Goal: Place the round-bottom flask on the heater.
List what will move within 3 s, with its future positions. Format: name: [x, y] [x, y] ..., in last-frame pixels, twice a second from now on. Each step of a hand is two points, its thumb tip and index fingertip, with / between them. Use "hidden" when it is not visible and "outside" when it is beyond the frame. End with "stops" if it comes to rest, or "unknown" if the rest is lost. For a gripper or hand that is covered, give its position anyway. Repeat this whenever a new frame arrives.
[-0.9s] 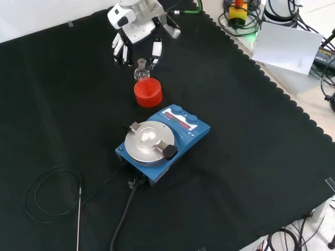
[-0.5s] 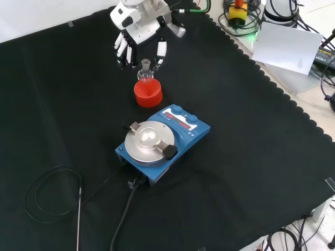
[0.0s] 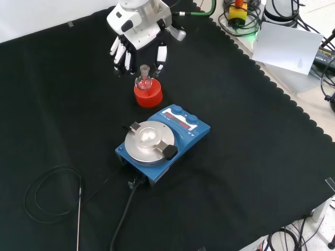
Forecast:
clear glass round-bottom flask: [144, 79] [145, 95] [147, 111] [148, 127] [148, 128] [147, 130] [147, 132]
white five-fingered robot hand: [154, 76]/[132, 73] [156, 90]/[134, 89] [158, 105]/[135, 106] [160, 120]/[136, 122] [157, 120]/[135, 126] [154, 121]/[133, 129] [152, 121]/[132, 132]

